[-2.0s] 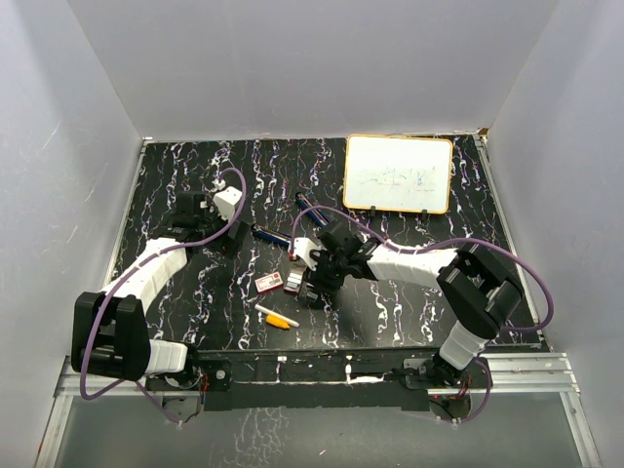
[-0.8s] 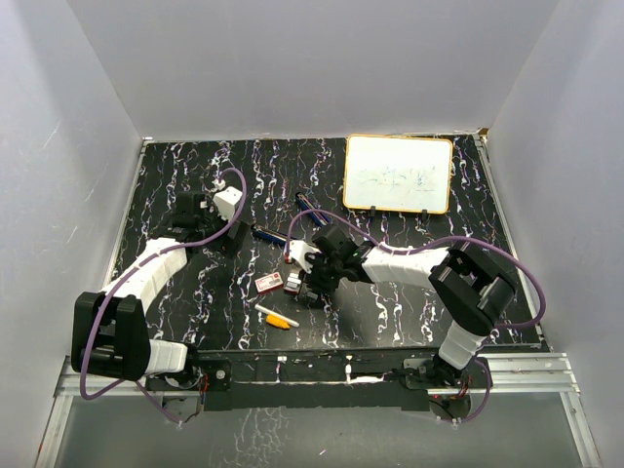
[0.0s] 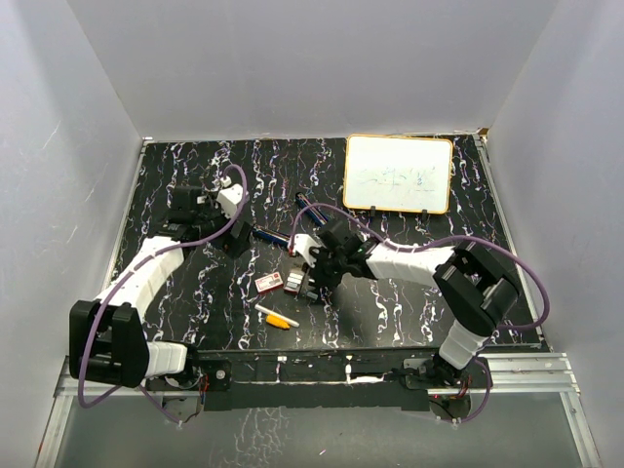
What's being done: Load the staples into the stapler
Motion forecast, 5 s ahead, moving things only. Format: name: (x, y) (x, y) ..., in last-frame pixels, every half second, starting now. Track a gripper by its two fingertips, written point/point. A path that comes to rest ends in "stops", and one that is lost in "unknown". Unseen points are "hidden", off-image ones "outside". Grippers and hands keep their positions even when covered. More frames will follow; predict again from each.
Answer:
robot's left gripper: (228, 225)/(251, 245) (261, 227)/(275, 249) (282, 184)/(291, 195) (295, 177)/(295, 188) (297, 185)/(296, 195) (297, 186)/(296, 194) (297, 187)/(296, 193) stops
robot's right gripper: (317, 282)/(318, 278) (312, 252)/(314, 249) (305, 208)/(306, 205) (303, 205)/(304, 202) (301, 200)/(301, 197) (298, 196)/(299, 193) (299, 196)/(299, 194) (299, 200)/(300, 197) (299, 199)/(300, 197) (299, 199)/(299, 197) (304, 206)/(308, 195)

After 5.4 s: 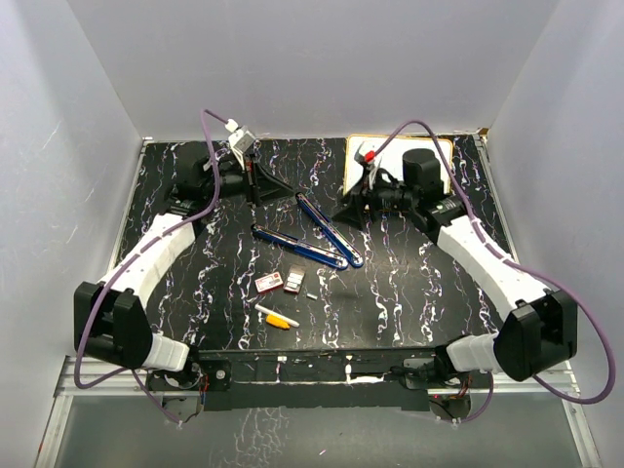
blue opened stapler: (299, 247) (299, 247) (299, 247) (295, 252) (283, 263) (277, 267) stops
robot's left gripper: (293, 189)/(294, 192) (279, 206)/(281, 209) (275, 209)/(278, 212) (269, 211)/(271, 214) (264, 217)/(266, 221) (264, 223)/(266, 227) (292, 242)/(293, 246) (316, 259)/(316, 263) stops
robot's right gripper: (331, 217)/(339, 201) (333, 258)/(340, 241) (327, 258)/(333, 243) (324, 260)/(326, 253) (310, 267)/(310, 262) (311, 271)/(311, 258) (341, 229)/(346, 216) (372, 241)/(380, 229) stops

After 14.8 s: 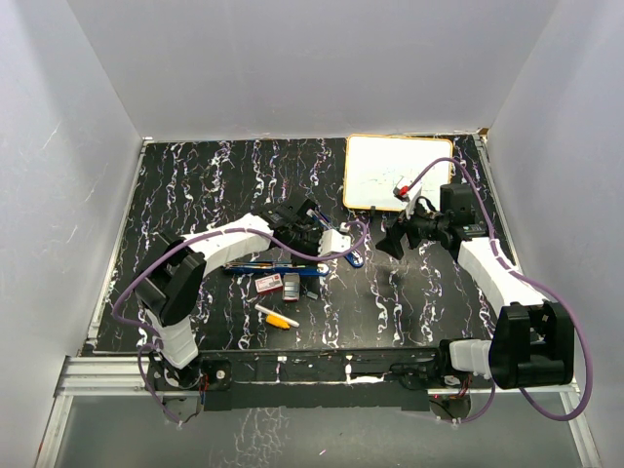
blue opened stapler: (276, 268) (276, 268) (275, 268) (273, 269) (272, 269) (266, 272) (261, 275) (255, 279) (252, 286) stops
robot's left gripper: (317, 262)/(317, 266) (317, 262)/(317, 266) (316, 265)/(316, 269) (316, 259)/(316, 263) (267, 219)/(270, 223) (231, 203)/(235, 205) (232, 205)/(236, 208) (221, 199)/(225, 202) (223, 204)/(227, 206) (228, 203)/(232, 206) (267, 219)/(270, 222)
robot's right gripper: (375, 244)/(392, 223) (376, 244)/(392, 223) (375, 245)/(392, 223) (375, 243)/(391, 222) (326, 263)/(334, 238) (302, 277)/(304, 254) (298, 269)/(297, 261) (280, 266)/(277, 261) (277, 272)/(270, 265) (278, 274)/(265, 257) (319, 234)/(316, 212)

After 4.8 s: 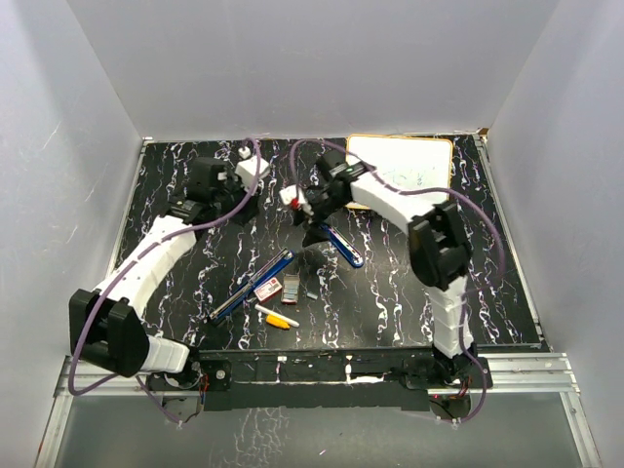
robot's left gripper: (255, 208)/(259, 211) (281, 237)/(285, 241) (285, 242)/(288, 245) stops
robot's right gripper: (301, 246)/(294, 226) (359, 238)/(364, 216) (386, 239)/(398, 219) (385, 240)/(397, 220) stops

